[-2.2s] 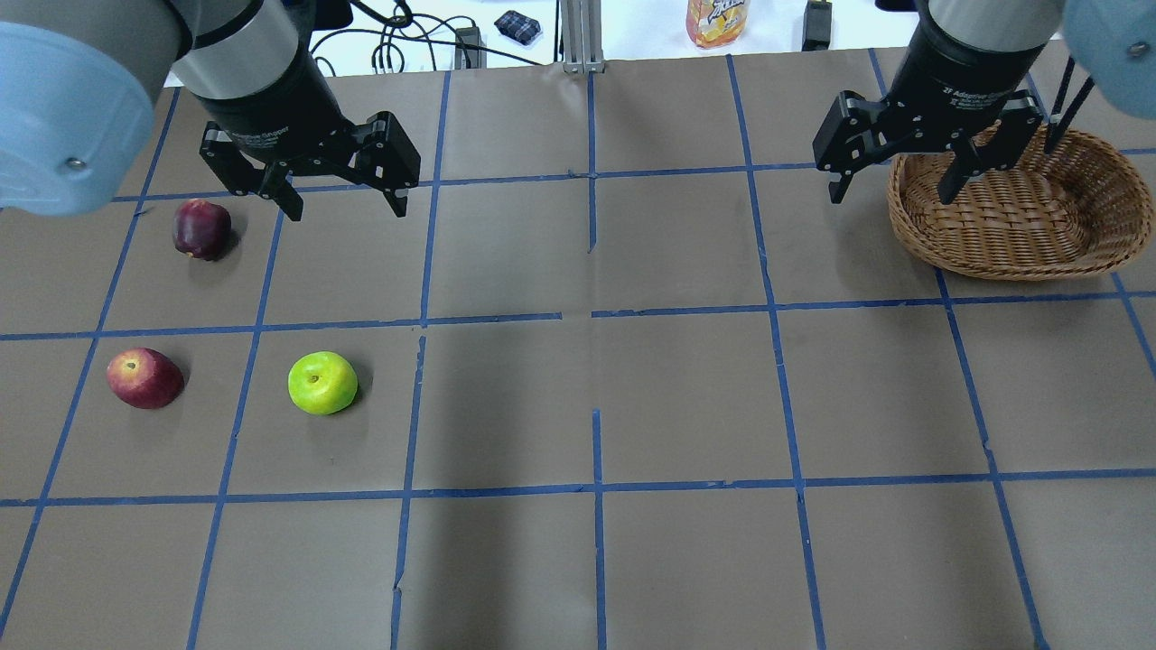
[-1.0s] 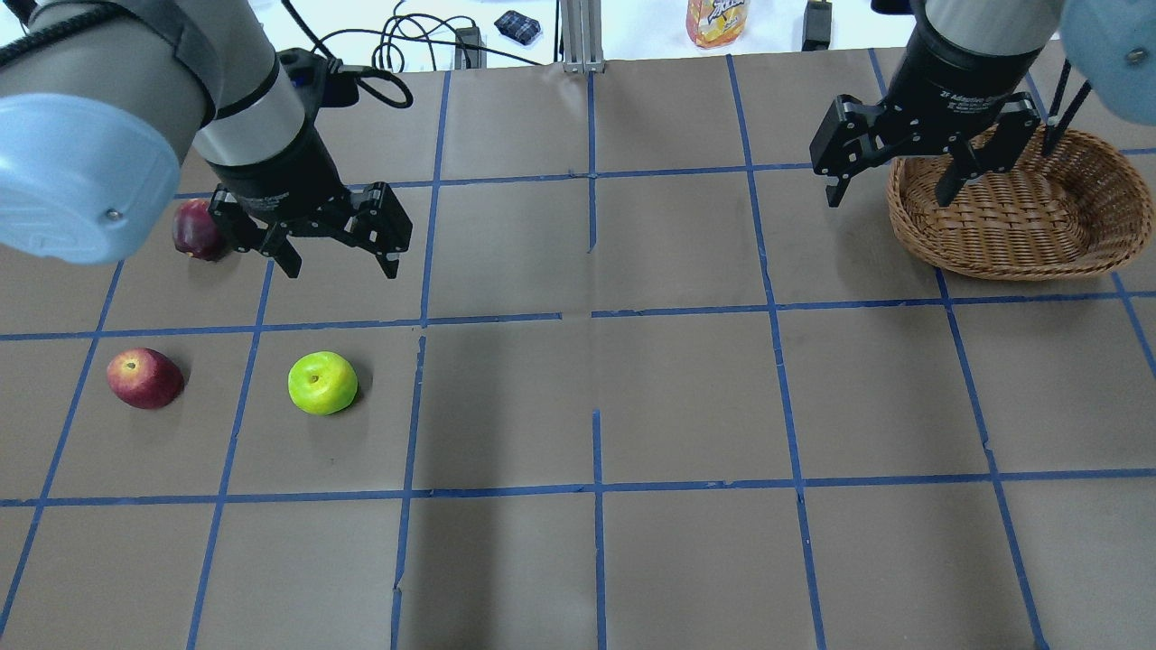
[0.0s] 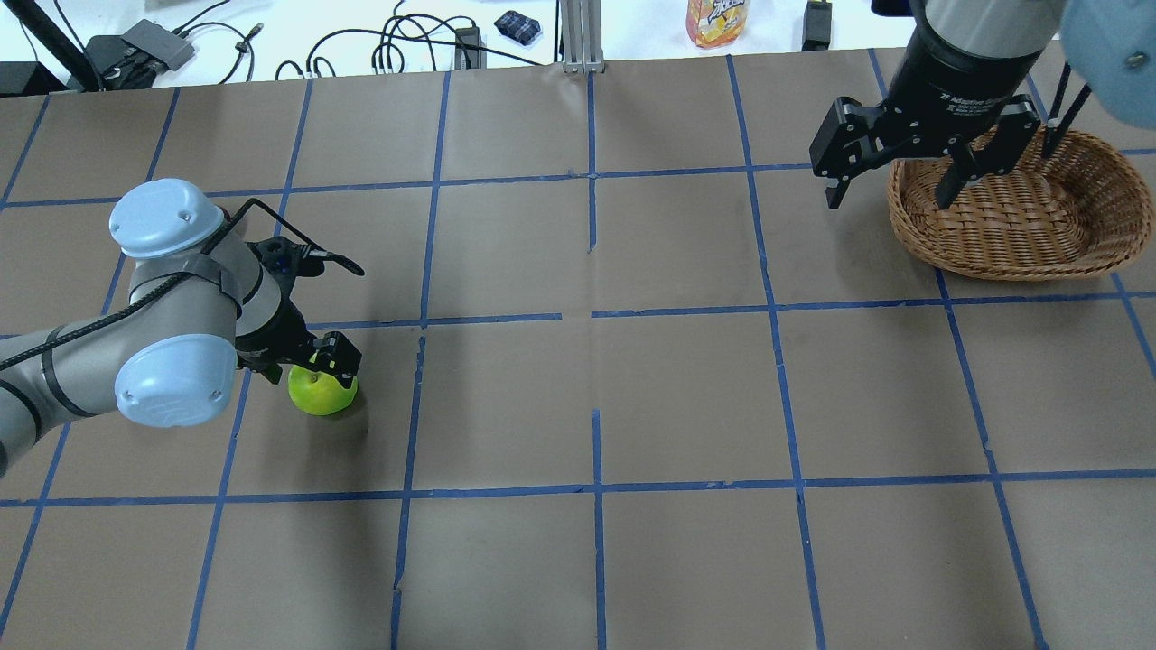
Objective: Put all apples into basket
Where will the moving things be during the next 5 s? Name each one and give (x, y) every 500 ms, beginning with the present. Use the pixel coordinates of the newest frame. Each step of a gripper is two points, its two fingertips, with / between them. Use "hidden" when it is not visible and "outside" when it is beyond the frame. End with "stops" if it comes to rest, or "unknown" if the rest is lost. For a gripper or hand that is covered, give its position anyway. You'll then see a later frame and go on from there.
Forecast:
green apple: (323, 383) (325, 380) (367, 347) (475, 311) (558, 312) (591, 312) stops
robot's left gripper: (288, 382)/(352, 385) (296, 386)/(356, 389) (327, 352)/(384, 346) (472, 316)/(527, 298) (559, 322)/(613, 307) (535, 305)/(599, 289) (418, 287)/(487, 279) (231, 273)/(305, 282) (114, 307)/(180, 323) (107, 354)/(167, 373) (124, 368)/(180, 387)
robot's right gripper: (834, 199)/(933, 199) (832, 187)/(931, 188) (831, 183)/(930, 183) (832, 183)/(931, 183) (833, 186)/(930, 187) (824, 198)/(917, 198) (784, 200)/(870, 200) (663, 229)/(738, 235) (587, 280)/(655, 285) (567, 296)/(632, 302) (566, 308)/(630, 314)

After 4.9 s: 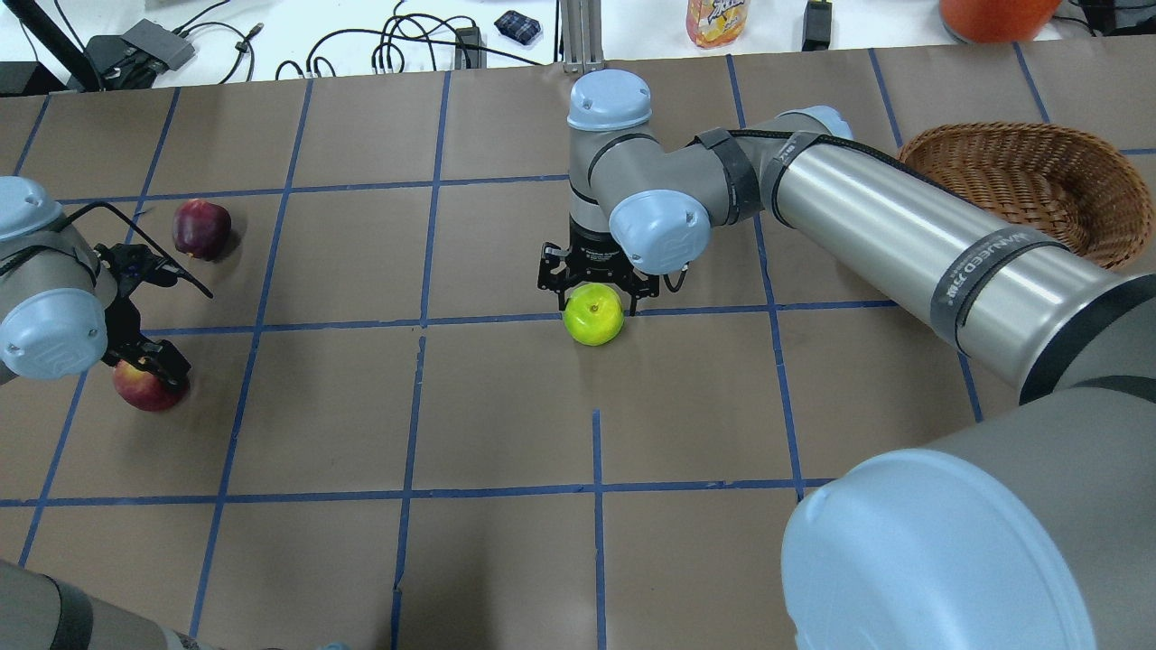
green apple: (592, 312) (594, 306) (624, 263) (845, 162) (1039, 174) (1066, 187) (1077, 200) stops
red apple: (150, 379) (148, 379) (140, 375) (166, 352) (297, 306) (438, 306) (580, 311) (589, 308) (587, 296) stops
robot's left gripper: (122, 367)/(179, 386) (121, 363)/(176, 383) (119, 374)/(168, 389) (149, 354)/(200, 363) (268, 310)/(325, 307) (447, 304)/(500, 289) (554, 321)/(603, 303) (536, 306)/(596, 283) (390, 243)/(457, 221) (218, 220)/(287, 211) (155, 199)/(217, 205)
robot's right gripper: (567, 306)/(631, 311) (564, 308)/(625, 313) (589, 257)/(648, 266) (812, 157)/(877, 171) (1020, 169)/(1089, 172) (1045, 187)/(1110, 185) (1049, 199)/(1113, 197) (1049, 198)/(1115, 197) (1047, 183)/(1121, 182) (876, 149)/(952, 156) (690, 188)/(759, 205)

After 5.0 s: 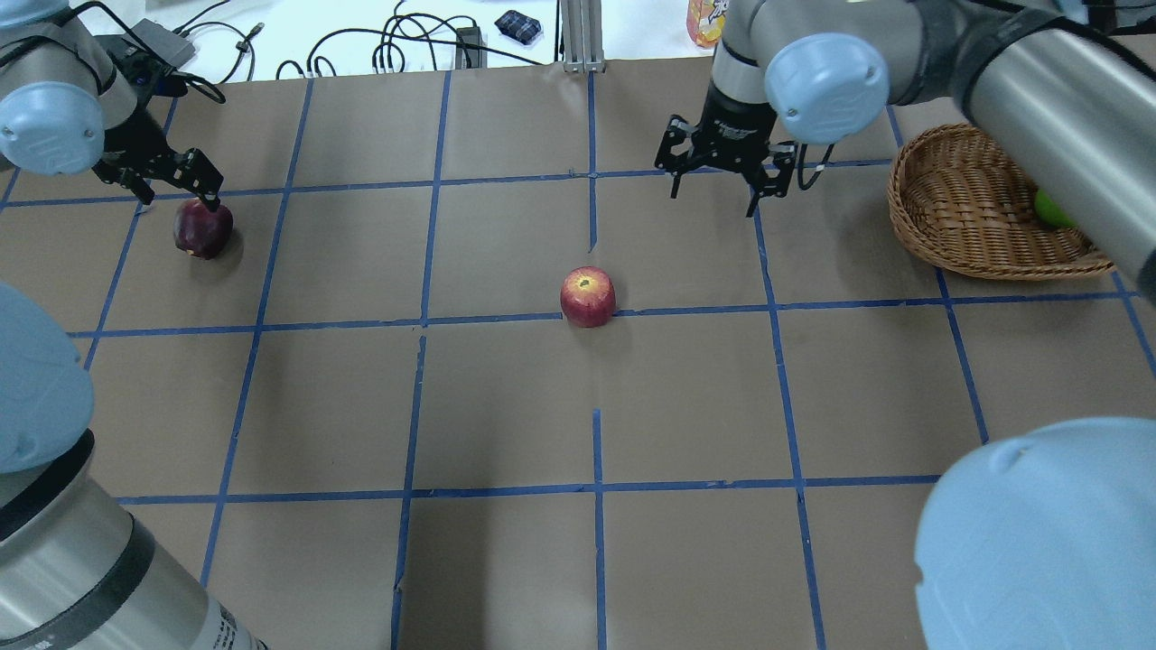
red apple: (587, 296) (587, 296) (587, 296) (586, 297) (601, 276) (715, 214) (911, 169) (1001, 179) (1014, 191) stops
dark purple-red apple: (202, 229) (202, 229) (199, 229) (209, 225) (301, 227) (440, 248) (564, 297) (593, 313) stops
robot's left gripper: (153, 200)/(214, 206) (159, 213)/(215, 224) (171, 221)/(223, 231) (190, 218)/(236, 227) (271, 221)/(323, 222) (418, 248)/(472, 236) (553, 309)/(605, 295) (555, 302)/(618, 285) (480, 280)/(552, 267) (348, 284)/(434, 283) (307, 265)/(397, 267)
robot's right gripper: (679, 194)/(747, 211) (589, 247)/(652, 264) (564, 274)/(626, 289) (558, 297)/(617, 310) (569, 292)/(618, 303) (680, 207)/(734, 220) (896, 165)/(958, 172) (973, 183)/(1034, 181) (989, 199)/(1046, 198) (984, 200)/(1051, 198) (950, 177)/(1022, 178)

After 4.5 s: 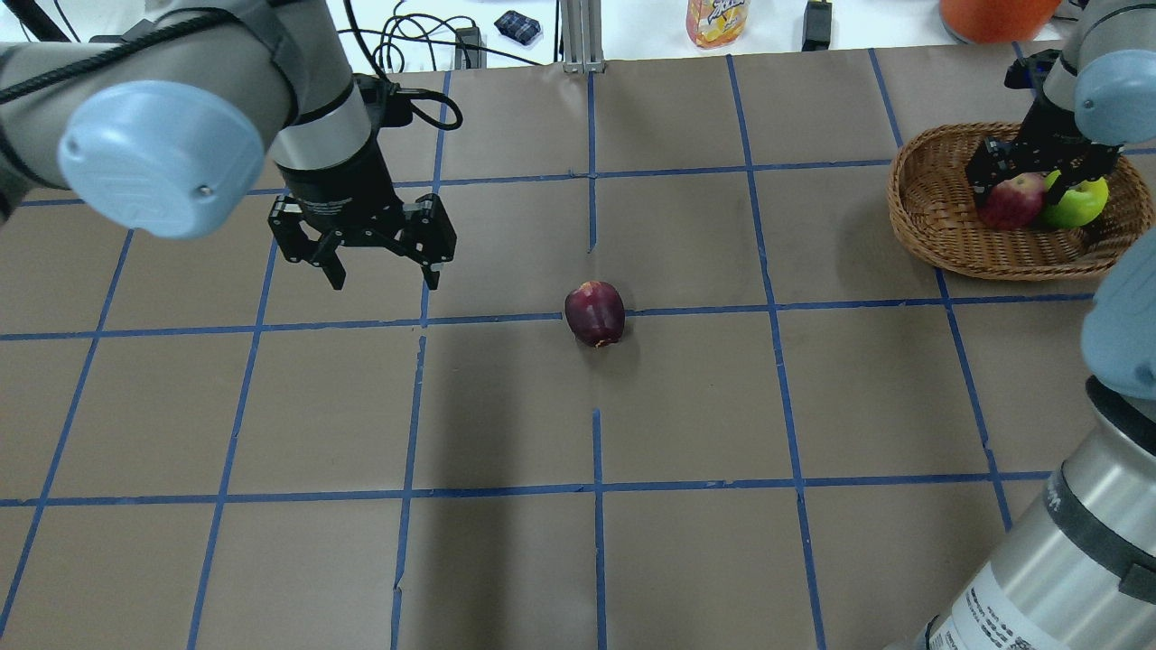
dark purple-red apple: (594, 312) (594, 312) (594, 312) (594, 312) (594, 312) (594, 312) (606, 301) (668, 252) (822, 193) (930, 171) (943, 169)
robot's left gripper: (348, 284)/(434, 283) (307, 265)/(397, 267) (304, 250)/(394, 251) (288, 240)/(379, 239) (274, 241)/(365, 239) (270, 249)/(361, 247) stops
robot's right gripper: (984, 200)/(1051, 198) (950, 177)/(1022, 178) (759, 175)/(831, 175) (628, 241)/(695, 229) (580, 289)/(642, 273) (563, 306)/(624, 291) (567, 309)/(622, 296) (635, 245)/(689, 240) (811, 171)/(870, 175) (924, 153)/(984, 152) (937, 154)/(994, 150)

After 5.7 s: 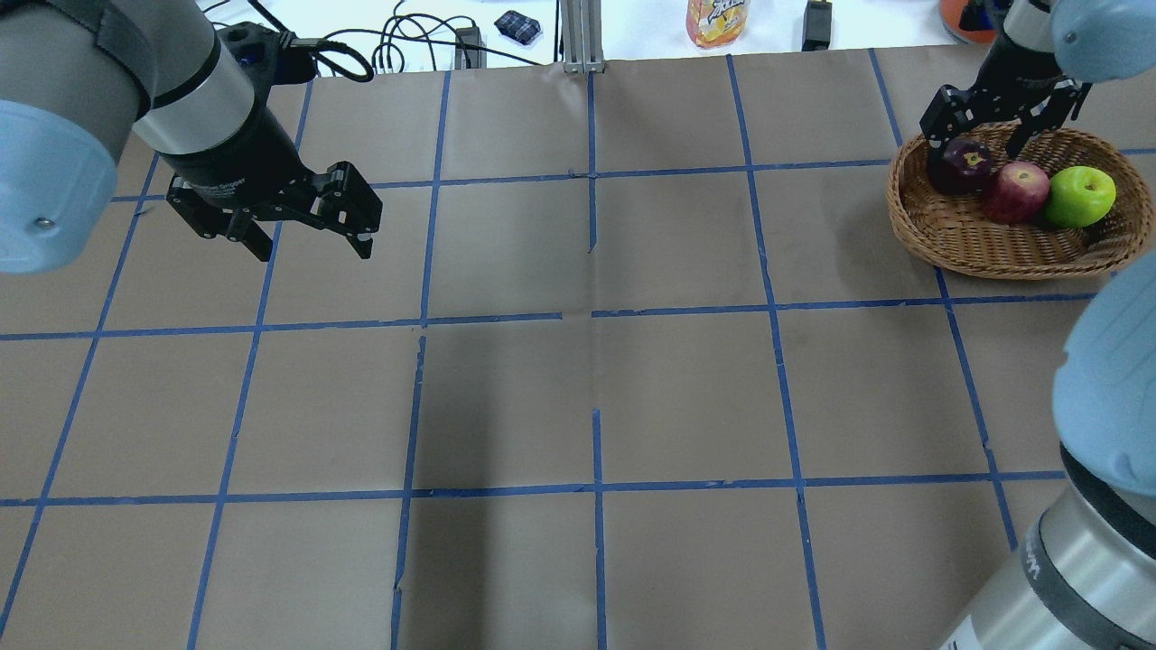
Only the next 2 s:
robot's right gripper: (934, 157)/(1006, 152) (814, 151)/(894, 152) (762, 179)/(849, 184) (810, 192)/(903, 201) (837, 195)/(934, 205)

